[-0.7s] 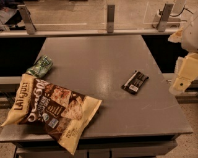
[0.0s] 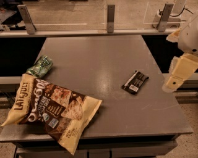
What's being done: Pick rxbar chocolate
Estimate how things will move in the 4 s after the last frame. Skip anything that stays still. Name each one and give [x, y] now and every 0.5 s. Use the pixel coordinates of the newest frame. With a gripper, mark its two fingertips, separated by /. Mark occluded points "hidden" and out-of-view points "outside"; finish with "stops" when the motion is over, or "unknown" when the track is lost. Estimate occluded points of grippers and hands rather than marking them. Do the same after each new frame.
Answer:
black rxbar chocolate bar: [135, 82] [135, 82] [135, 82] [135, 82] [135, 82] [135, 81] [135, 80] [135, 78] [135, 77]
robot gripper: [166, 90]/[167, 39] [152, 91]/[157, 44] [138, 91]/[147, 50] [129, 92]/[142, 55] [131, 91]/[145, 58] [132, 88]/[140, 70] [133, 86]/[139, 73] [133, 85]/[139, 71] [133, 83]/[139, 70]

